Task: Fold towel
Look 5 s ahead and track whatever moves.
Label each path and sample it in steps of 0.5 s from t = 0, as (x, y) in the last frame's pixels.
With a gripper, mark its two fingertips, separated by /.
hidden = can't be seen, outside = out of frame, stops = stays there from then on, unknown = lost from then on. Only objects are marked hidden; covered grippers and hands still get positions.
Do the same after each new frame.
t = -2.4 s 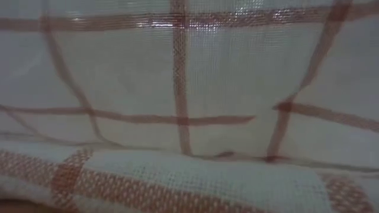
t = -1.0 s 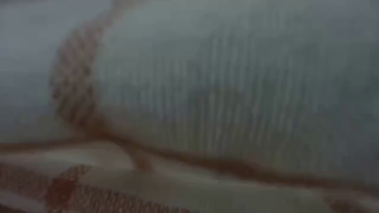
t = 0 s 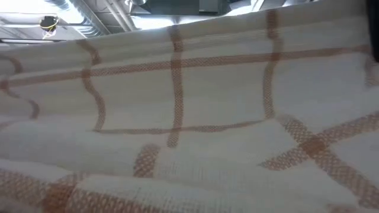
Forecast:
white towel with red checks: (192, 118) (195, 147) (194, 164) stops
robot's left gripper: outside outside outside (15, 84)/(11, 92) (7, 56)/outside (4, 55)/outside outside outside outside outside outside
robot's right gripper: outside (373, 83)/(366, 85) (373, 86)/(361, 83) (341, 29)/(336, 39) outside/(368, 42) outside/(369, 74) outside/(366, 87) outside/(361, 86) outside/(353, 83) outside/(351, 104) (349, 104)/(347, 105)

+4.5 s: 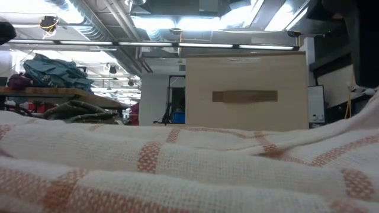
white towel with red checks: (192, 166) (193, 166) (196, 159) (191, 148) (188, 161) (186, 169) (181, 167) (176, 163) (182, 170) (185, 172) (184, 172)
robot's left gripper: outside outside outside outside outside outside (15, 100)/(15, 100) (20, 67)/(20, 67) (14, 72)/(11, 73) outside outside
robot's right gripper: outside/(349, 104) (349, 104)/(348, 105) (369, 82)/(369, 83) (367, 94)/(367, 94) (375, 145)/(376, 145) (368, 140)/(376, 133) (366, 127)/(374, 120) (352, 72)/(350, 76) (349, 69)/(347, 75) (372, 87)/(356, 93) outside

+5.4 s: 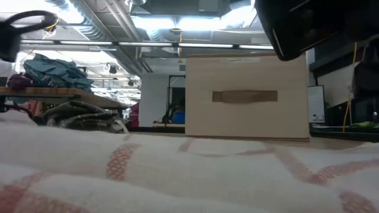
white towel with red checks: (184, 173) (213, 169) (258, 166) (255, 154) stops
robot's left gripper: outside (79, 150)/(79, 150) (144, 137)/(144, 137) (146, 104)/(146, 104) (120, 54)/(120, 52) (136, 21)/(126, 4) (146, 31)/(129, 6) (164, 21)/outside outside (192, 20)/outside (192, 24)/(191, 1)
robot's right gripper: outside outside (357, 136)/outside (160, 88)/(185, 109) outside/(202, 26) outside/(364, 93) outside outside outside outside outside

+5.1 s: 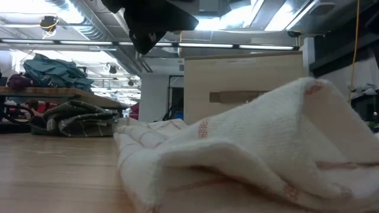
white towel with red checks: (255, 154) (255, 154) (255, 154) (255, 154) (241, 155) (172, 159) (154, 159) (151, 159) stops
robot's left gripper: (192, 25)/(190, 2) (173, 40)/(163, 22) (141, 78)/(117, 75) (157, 111)/(134, 115) (162, 144)/(138, 155) (109, 170)/(79, 182) (102, 115)/(66, 118) (16, 73)/outside (69, 123)/outside (38, 132)/outside outside
robot's right gripper: outside outside outside (287, 98)/(280, 107) (258, 99)/(257, 108) (274, 106)/(265, 112) (324, 104)/(296, 109) outside/(353, 117) outside/(324, 144) outside/(295, 189) outside/(294, 192)

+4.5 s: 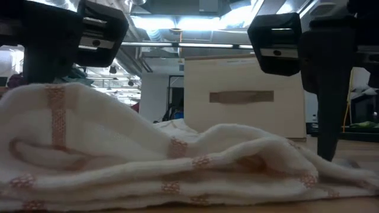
white towel with red checks: (151, 160) (151, 159) (151, 158) (152, 151) (165, 123) (189, 106) (181, 109) (166, 114) (151, 119) (131, 125) (127, 130)
robot's left gripper: (38, 132)/outside outside (25, 152)/outside (60, 161)/outside outside outside outside outside (51, 57)/(51, 57) (72, 95)/(72, 95) (69, 116)/(82, 113)
robot's right gripper: outside/(295, 189) outside/(294, 192) outside/(290, 190) outside/(288, 190) (322, 186)/(309, 180) (352, 82)/(348, 82) (331, 27)/(328, 28) outside (192, 55)/(192, 55) (187, 104)/(187, 104) (186, 115)/(187, 113)

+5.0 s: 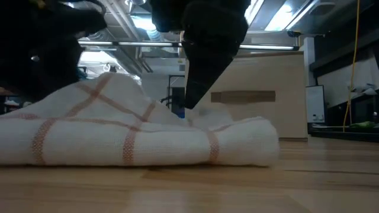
white towel with red checks: (127, 130) (127, 132) (127, 132) (127, 132) (127, 132) (127, 133) (127, 136) (132, 135) (128, 136) (145, 128) (166, 118)
robot's left gripper: (69, 116)/(82, 113) (59, 111)/(75, 113) (77, 74)/(81, 70) (67, 40)/(50, 16) (28, 81)/outside (37, 124)/outside (38, 162)/outside (57, 157)/(34, 165) (31, 161)/(10, 167) outside outside
robot's right gripper: (186, 115)/(187, 113) (189, 113)/(189, 105) (217, 93)/(209, 95) (243, 72)/(234, 87) (262, 59)/(232, 73) (261, 158)/(230, 147) (257, 203)/(229, 183) (235, 195)/(217, 176) (231, 206)/(226, 200) outside outside

